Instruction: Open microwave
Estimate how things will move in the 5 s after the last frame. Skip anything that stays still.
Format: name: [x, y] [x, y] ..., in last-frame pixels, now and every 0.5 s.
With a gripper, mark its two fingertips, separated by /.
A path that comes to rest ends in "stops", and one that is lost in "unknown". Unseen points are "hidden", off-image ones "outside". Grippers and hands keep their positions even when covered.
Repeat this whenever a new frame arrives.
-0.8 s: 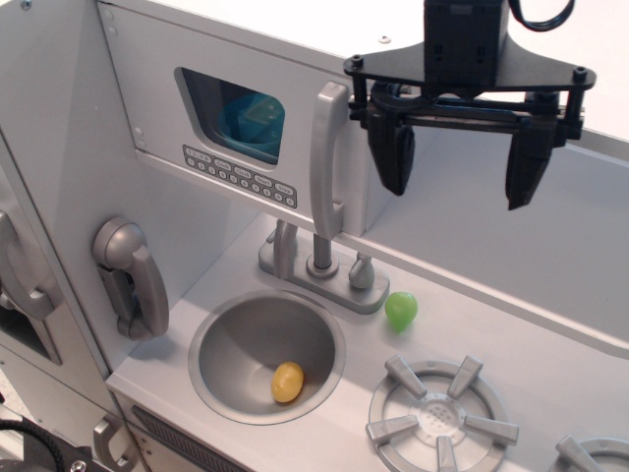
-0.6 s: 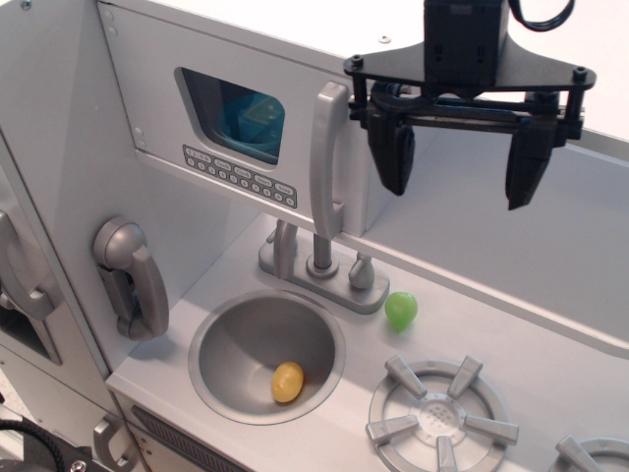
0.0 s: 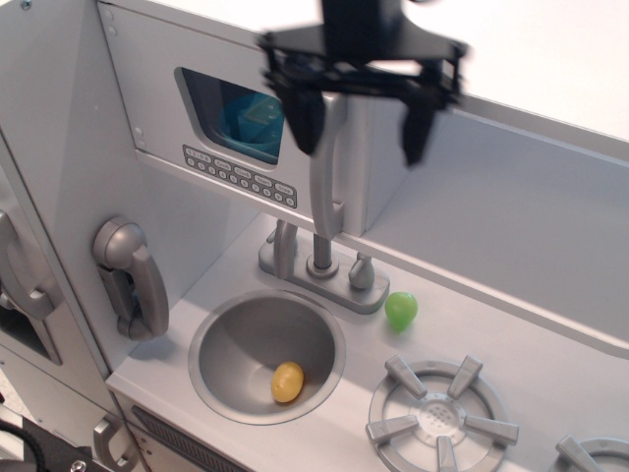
white microwave door: [238, 122] [238, 122] [236, 123] [235, 125] [234, 126] [229, 132] [224, 137] [222, 140] [222, 140] [213, 145] [184, 159]
black robot gripper: [310, 153]/[411, 165] [271, 121]/[358, 133] [279, 131]/[347, 142] [287, 141]/[336, 151] [295, 150]/[325, 160] [297, 189]/[354, 212] [299, 228]/[383, 264] [318, 214]/[411, 247] [348, 165]/[438, 185] [310, 136]/[390, 151] [234, 129]/[305, 146]

